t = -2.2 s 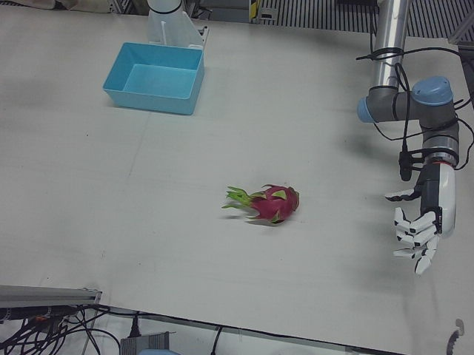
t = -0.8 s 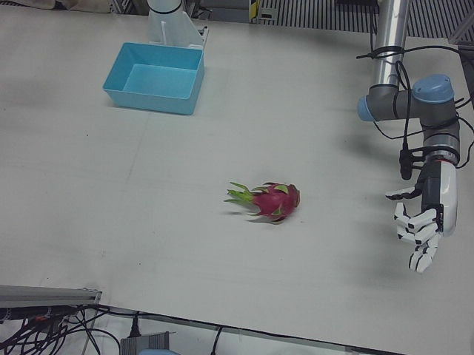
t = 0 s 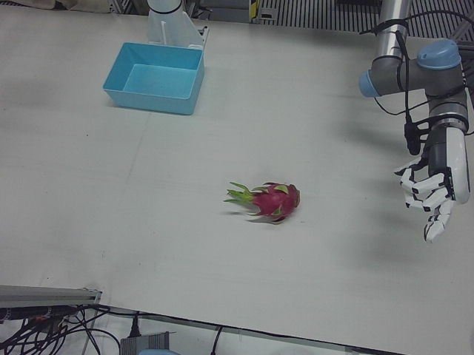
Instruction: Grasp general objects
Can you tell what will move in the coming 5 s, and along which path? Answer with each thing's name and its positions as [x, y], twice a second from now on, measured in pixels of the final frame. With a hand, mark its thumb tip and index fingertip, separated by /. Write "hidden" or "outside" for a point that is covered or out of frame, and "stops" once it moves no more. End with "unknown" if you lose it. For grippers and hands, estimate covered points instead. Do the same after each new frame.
white five-fingered robot hand: [395, 172]/[408, 169] [337, 171]/[340, 176] [296, 174]/[294, 183] [270, 180]/[266, 191] [255, 185]/[248, 199] [257, 187]/[246, 205] [258, 188]/[243, 211] [261, 189]/[244, 214] [265, 189]/[249, 214] stops

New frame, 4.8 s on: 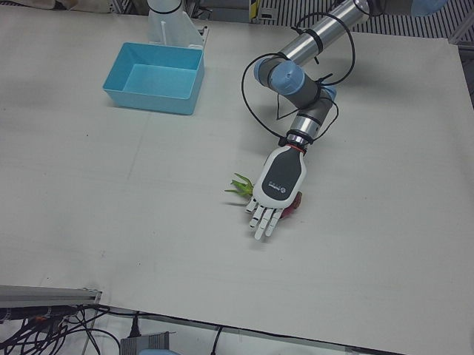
pink dragon fruit with green leaves: [270, 198] [272, 196] [273, 194] [274, 191] [263, 181] [233, 149] [198, 103] [163, 58] [158, 59] [160, 71] [167, 75]
white five-fingered robot hand: [264, 186]/[247, 212] [264, 185]/[248, 211] [265, 185]/[249, 211] [265, 183]/[250, 207] [253, 172]/[238, 191] [224, 139]/[207, 153] [188, 92]/[171, 103] [153, 45]/[136, 53] [140, 29]/[123, 34] [132, 20]/[115, 23] [145, 51]/[133, 57]

